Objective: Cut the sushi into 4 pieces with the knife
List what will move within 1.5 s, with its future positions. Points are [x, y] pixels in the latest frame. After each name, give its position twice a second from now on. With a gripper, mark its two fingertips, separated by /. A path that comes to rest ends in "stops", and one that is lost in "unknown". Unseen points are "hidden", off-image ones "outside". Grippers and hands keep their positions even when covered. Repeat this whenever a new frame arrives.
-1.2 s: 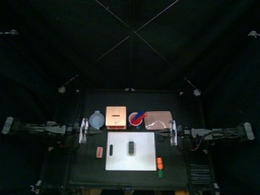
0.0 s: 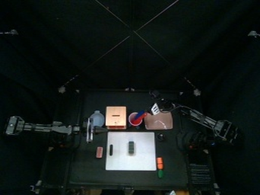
right gripper: [144, 111]/[147, 114] [141, 113]/[144, 116] [140, 114]/[143, 117] [139, 115]/[142, 118]

